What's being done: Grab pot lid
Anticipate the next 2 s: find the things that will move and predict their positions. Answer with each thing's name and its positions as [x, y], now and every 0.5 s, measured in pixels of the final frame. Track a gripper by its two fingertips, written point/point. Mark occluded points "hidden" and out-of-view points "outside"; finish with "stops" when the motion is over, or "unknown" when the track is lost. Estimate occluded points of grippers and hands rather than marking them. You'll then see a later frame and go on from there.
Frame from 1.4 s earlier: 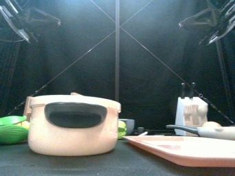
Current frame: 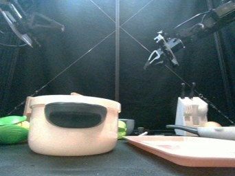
left gripper: [63, 30]/[64, 27] [62, 32]/[63, 30] [62, 34]/[62, 32] [61, 36]/[62, 33] [61, 36]/[61, 34]
right gripper: [145, 69]/[144, 68] [139, 93]/[139, 92] [138, 112]/[138, 111] [140, 123]/[139, 122] [141, 131]/[139, 130]

